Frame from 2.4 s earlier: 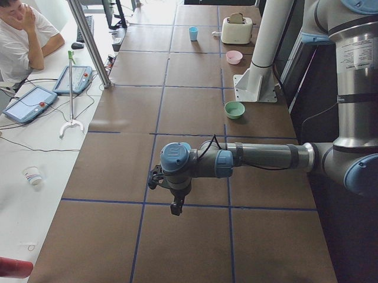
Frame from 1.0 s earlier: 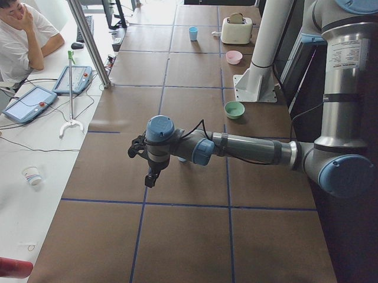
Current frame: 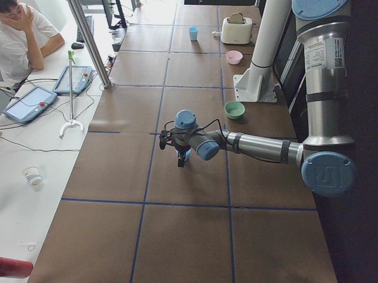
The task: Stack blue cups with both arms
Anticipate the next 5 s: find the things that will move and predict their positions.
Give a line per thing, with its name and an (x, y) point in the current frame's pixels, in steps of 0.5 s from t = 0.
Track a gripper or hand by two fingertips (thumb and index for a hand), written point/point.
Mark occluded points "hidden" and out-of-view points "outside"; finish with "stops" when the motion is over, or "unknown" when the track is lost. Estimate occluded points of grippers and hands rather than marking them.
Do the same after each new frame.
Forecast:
blue cup: (184, 153) (184, 153) (184, 153) (184, 141) (185, 117) (185, 94) (186, 80) stops
robot's left gripper: (181, 165)/(183, 150) (185, 166)/(186, 151) (186, 164)/(186, 156) (185, 153)/(185, 152) (177, 119)/(177, 118) (184, 90)/(184, 89) (188, 84)/(188, 84) (187, 86)/(188, 80) (178, 94)/(181, 84) (159, 133)/(167, 120) (170, 192)/(178, 173)

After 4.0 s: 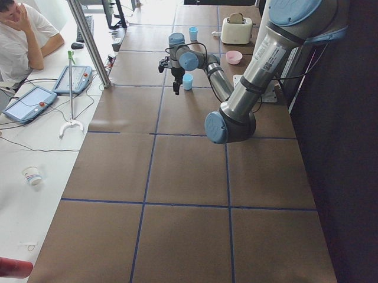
blue cup: (193, 34) (193, 34) (193, 34) (193, 34) (193, 34) (193, 34) (193, 34) (189, 38) (183, 42) (182, 50) (186, 64)
robot's left gripper: (177, 96)/(180, 86) (158, 137)/(167, 124) (173, 196)/(181, 176) (188, 207)/(193, 184) (188, 205)/(193, 183) (188, 205)/(193, 183) (188, 205)/(193, 183) (188, 205)/(193, 183) (186, 208)/(190, 185) stops
robot's right gripper: (197, 6)/(195, 2) (196, 7)/(195, 2) (193, 9)/(192, 5) (190, 18)/(190, 14) (191, 26)/(191, 21) (192, 32)/(192, 27) (190, 33)/(190, 32) (189, 32)/(189, 32) (182, 37)/(182, 37) (183, 50)/(183, 50) (188, 64)/(189, 64)

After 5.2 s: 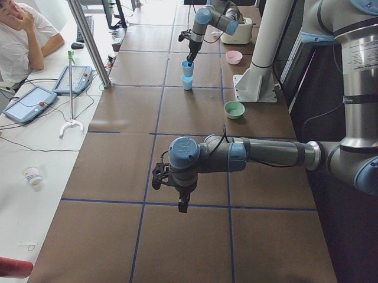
blue cup: (188, 68) (188, 73) (187, 78) stops
person's hand: (21, 9)/(13, 9) (23, 11)/(15, 10) (24, 12)/(17, 11) (25, 13)/(18, 12) (24, 14)/(16, 13) (21, 16)/(11, 16) (21, 15)/(11, 16) (22, 14)/(13, 15) (23, 14)/(15, 15) (24, 16)/(16, 16) (24, 17)/(17, 17)
robot's right gripper: (189, 67)/(189, 66) (189, 69)/(189, 68) (185, 67)/(189, 61) (175, 47)/(178, 40) (179, 20)/(178, 14) (195, 5)/(192, 1) (201, 4)/outside stops

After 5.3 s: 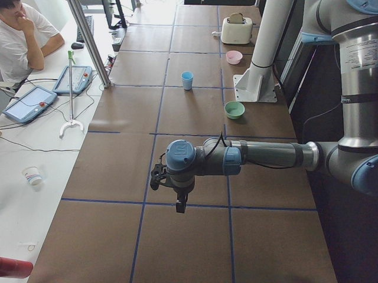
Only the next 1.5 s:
person's hand: (25, 18)/(18, 18) (27, 17)/(23, 16) (30, 16)/(27, 14) (33, 15)/(32, 12)

